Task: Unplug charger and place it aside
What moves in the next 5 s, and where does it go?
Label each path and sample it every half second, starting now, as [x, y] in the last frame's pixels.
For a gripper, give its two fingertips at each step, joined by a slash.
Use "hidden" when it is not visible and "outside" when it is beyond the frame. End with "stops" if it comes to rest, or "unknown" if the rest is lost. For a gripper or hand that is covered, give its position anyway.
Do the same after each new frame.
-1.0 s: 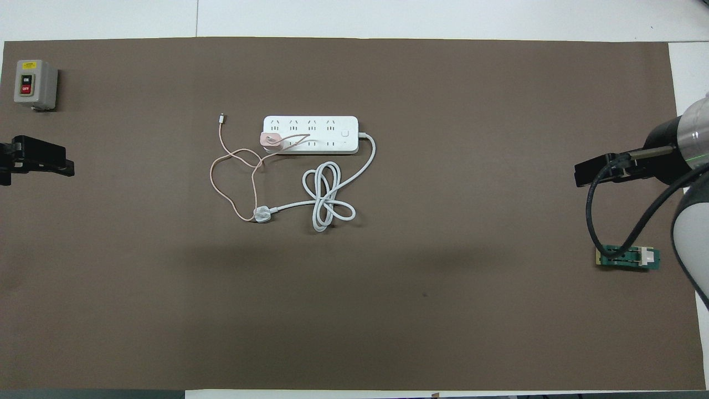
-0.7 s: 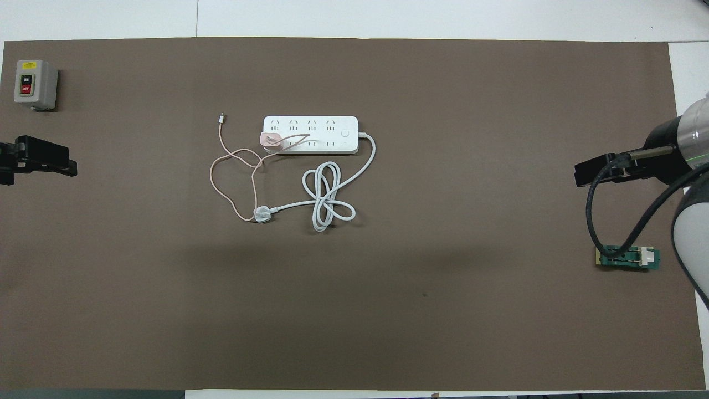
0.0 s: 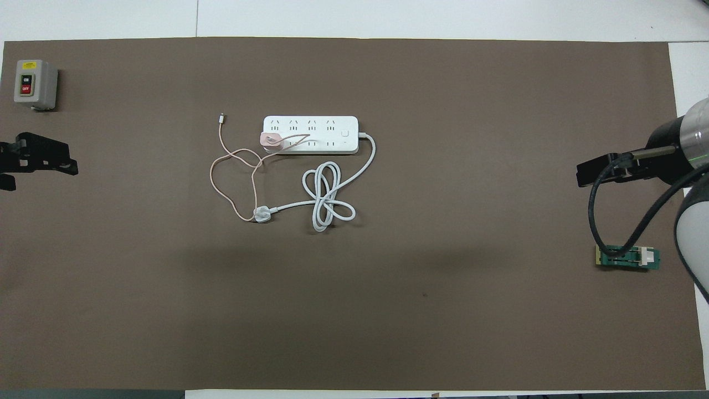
pink charger with cable: [270, 139] [270, 139] [270, 139] [270, 139] [270, 139] [270, 139] [270, 139] [270, 139] [270, 139] [270, 138] [243, 128]
robot's left gripper: [70, 167]/[12, 184] [131, 128]/[91, 168] [212, 93]/[206, 137] [251, 104]/[253, 143] [261, 115]/[263, 153] [266, 120]/[266, 151] [268, 134]/[268, 146] [268, 134]/[268, 146] [268, 134]/[268, 146] [268, 134]/[268, 146] [245, 121]/[245, 133]
robot's right gripper: [643, 172]/[583, 179] [637, 179]/[577, 176] [492, 185]/[459, 144] [377, 164]/[369, 120] [347, 150]/[344, 112] [344, 148]/[341, 112] [342, 152]/[338, 116] [340, 153]/[334, 117] stops

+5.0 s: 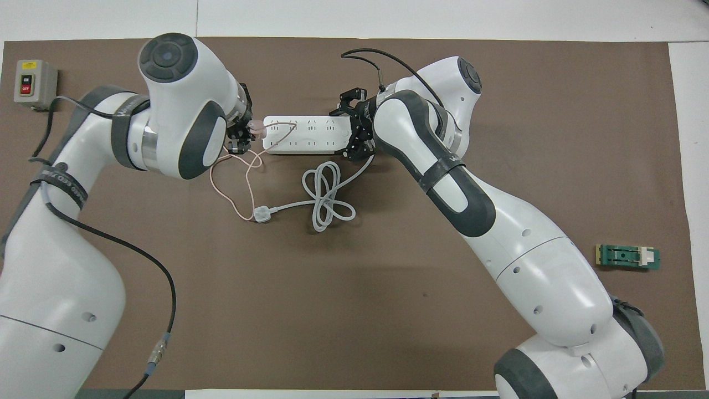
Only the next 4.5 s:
pink charger with cable: [251, 127] [128, 133] [57, 148] [84, 160] [102, 165] stops
robot's left gripper: [250, 123]/[250, 135] [142, 123]/[139, 138] [57, 147]/[48, 160] [72, 130]/[38, 167] [62, 134]/[16, 161] [44, 171]/outside [57, 177]/outside [61, 178]/[2, 187] stops
robot's right gripper: [337, 151]/[333, 117] [338, 152]/[333, 116] [359, 133]/[352, 93] [459, 125]/[435, 78] [565, 141]/[513, 120] [641, 169]/[581, 172] [633, 175]/[574, 180] [642, 189]/[582, 194] stops

